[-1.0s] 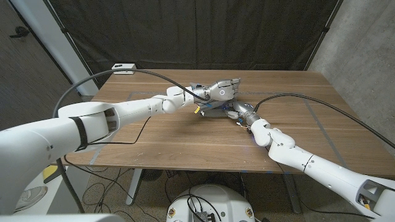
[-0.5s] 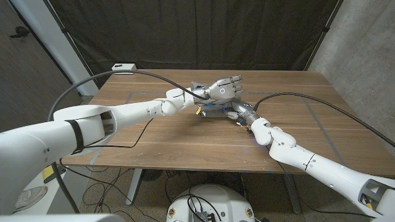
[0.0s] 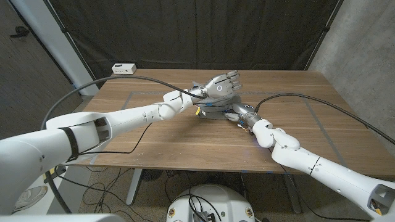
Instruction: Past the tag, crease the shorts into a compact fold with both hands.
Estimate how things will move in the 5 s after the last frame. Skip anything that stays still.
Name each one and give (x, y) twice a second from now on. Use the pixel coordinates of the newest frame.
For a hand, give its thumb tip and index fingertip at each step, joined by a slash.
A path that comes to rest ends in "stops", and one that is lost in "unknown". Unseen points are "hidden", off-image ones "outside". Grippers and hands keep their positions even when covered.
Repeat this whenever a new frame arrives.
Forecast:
left robot hand: (237, 93)/(242, 86) (236, 94)/(241, 86) (235, 94)/(239, 86) (235, 94)/(239, 86) (230, 91)/(235, 82) (223, 87)/(229, 74) (216, 81)/(222, 67) (209, 77)/(209, 60) (202, 73)/(196, 54) (195, 70)/(185, 56) (189, 68)/(179, 61)
right robot hand: (225, 115)/(222, 107) (225, 115)/(223, 108) (227, 113)/(228, 105) (236, 113)/(239, 106) (243, 111)/(246, 104) (247, 107)/(249, 101) (251, 104)/(253, 99) (252, 99)/(255, 94) (252, 94)/(256, 89) (255, 91)/(259, 86) (261, 90)/(262, 84)

